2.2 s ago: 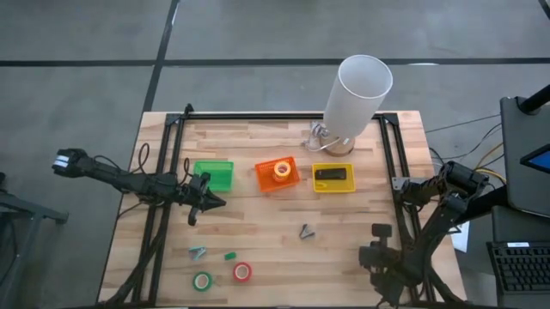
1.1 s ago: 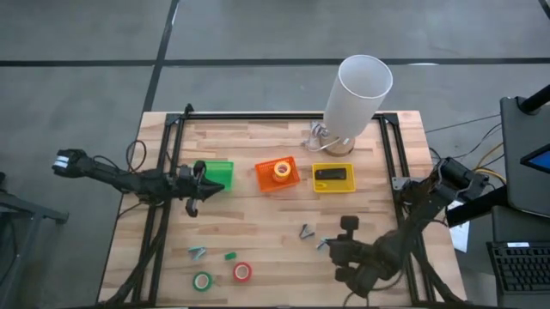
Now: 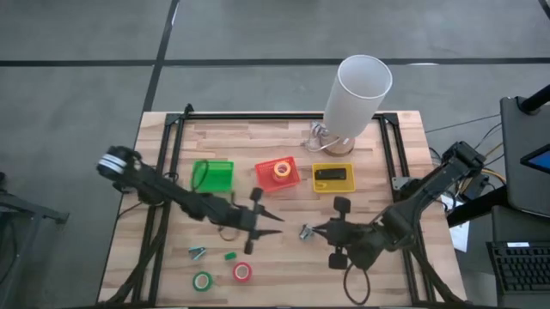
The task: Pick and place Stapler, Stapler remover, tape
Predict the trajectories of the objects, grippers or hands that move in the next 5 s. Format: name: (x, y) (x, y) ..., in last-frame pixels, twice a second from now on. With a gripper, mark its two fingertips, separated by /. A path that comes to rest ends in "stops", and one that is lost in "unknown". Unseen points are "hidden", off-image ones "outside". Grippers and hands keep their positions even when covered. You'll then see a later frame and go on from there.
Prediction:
small light blue stapler: (307, 233) (306, 233) (305, 233) (304, 233) (303, 233) (302, 233) (282, 213) (242, 185) hidden hidden hidden
robot's left gripper: (285, 222)/(283, 232) (293, 229)/(291, 240) (297, 230)/(296, 240) (297, 231)/(297, 237) (297, 234)/(297, 234) (297, 235)/(297, 235) (288, 220)/(288, 220) (242, 185)/(242, 185) (218, 175)/(218, 175) (216, 176)/(218, 177) (242, 177)/(248, 181)
robot's right gripper: (313, 229)/(313, 229) (312, 226)/(312, 226) (311, 225)/(311, 225) (309, 226)/(309, 226) (308, 226)/(308, 226) (308, 228)/(309, 226) (310, 238)/(311, 227) (313, 242)/(315, 232) (313, 242)/(315, 233) (313, 242)/(315, 233) (317, 238)/(319, 230)

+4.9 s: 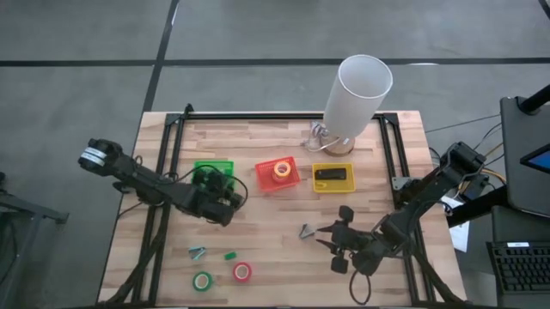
small grey stapler: (306, 232) (306, 232) (306, 232) (306, 232) (305, 232) (301, 237) (295, 240) (291, 240) stops
robot's left gripper: (231, 176)/(236, 179) (272, 196)/(274, 203) (276, 202)/(278, 210) (276, 203)/(278, 210) (276, 203)/(278, 211) (276, 204)/(278, 212) (277, 211)/(278, 218) (287, 226)/(287, 235) stops
robot's right gripper: (316, 239)/(317, 231) (317, 240)/(318, 231) (312, 240)/(313, 231) (311, 238)/(312, 231) (311, 236)/(311, 234) (309, 239)/(309, 239) (300, 245)/(300, 245) (296, 247)/(296, 247) stops

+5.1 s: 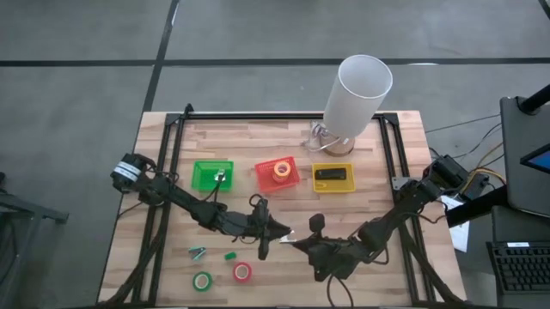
small grey stapler: (288, 238) (288, 236) (282, 225) (249, 197) (222, 179) (217, 179) stops
robot's left gripper: (289, 229)/(289, 231) (289, 229)/(289, 229) (286, 220)/(286, 220) (251, 186)/(251, 186) (225, 174)/(225, 174) (216, 173)/(216, 173) (215, 174)/(218, 176) (227, 199)/(232, 208) (228, 235)/(232, 245) (231, 249)/(233, 259) (229, 249)/(232, 259)
robot's right gripper: (293, 244)/(293, 244) (293, 244)/(293, 244) (295, 253)/(294, 244) (300, 256)/(299, 246) (300, 255)/(300, 247) stops

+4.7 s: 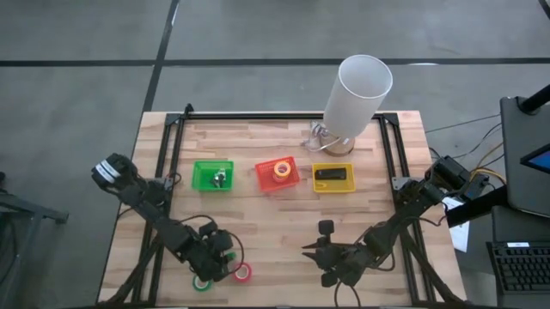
green staple remover: (230, 256) (231, 254) (235, 246) (263, 241) (263, 241) (263, 241) (263, 241) (264, 241) (273, 233) (308, 200) (333, 178)
robot's left gripper: (229, 249)/(232, 259) (230, 249)/(233, 257) (238, 243)/(240, 248) (266, 245)/(266, 248) (256, 242)/(257, 250) (247, 238)/(250, 251) (247, 237)/(250, 249) (248, 234)/(251, 246) stops
robot's right gripper: (302, 252)/(302, 248) (302, 252)/(302, 248) (302, 252)/(302, 247) (302, 254)/(302, 246) (288, 253)/(288, 242) (270, 249)/(269, 235) (264, 247)/(263, 233) (264, 244)/(264, 239) (271, 239)/(270, 235) (308, 203)/(309, 200) (332, 181)/(334, 178)

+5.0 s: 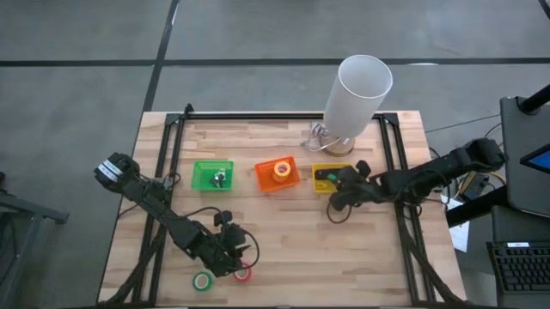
robot's left gripper: (247, 233)/(250, 244) (241, 240)/(243, 252) (225, 247)/(229, 258) (212, 244)/(218, 254) (210, 246)/(217, 256) (213, 243)/(220, 252) (210, 246)/(217, 255) (197, 244)/(205, 251) (185, 240)/(192, 247) (188, 240)/(194, 247) (186, 246)/(192, 252)
robot's right gripper: (332, 181)/(334, 178) (331, 182)/(336, 176) (324, 196)/(330, 186) (329, 211)/(331, 204) (342, 209)/(342, 209) (356, 214)/(356, 214) (359, 205)/(359, 205) stops

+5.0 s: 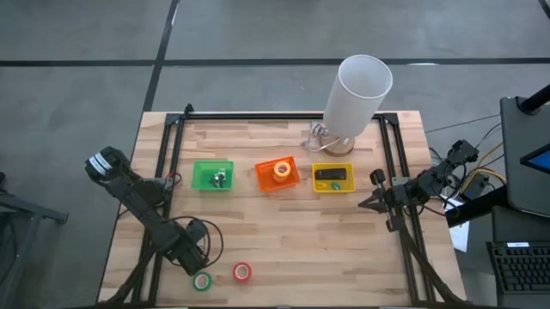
small teal stapler: (198, 245) (198, 245) (199, 243) (214, 229) (228, 203) (221, 180) (213, 176) stops
robot's left gripper: (186, 246)/(192, 252) (186, 244)/(191, 249) (190, 244)/(191, 246) (207, 232)/(207, 232) (226, 204)/(226, 204) (219, 183)/(219, 183) (204, 177)/(204, 177) stops

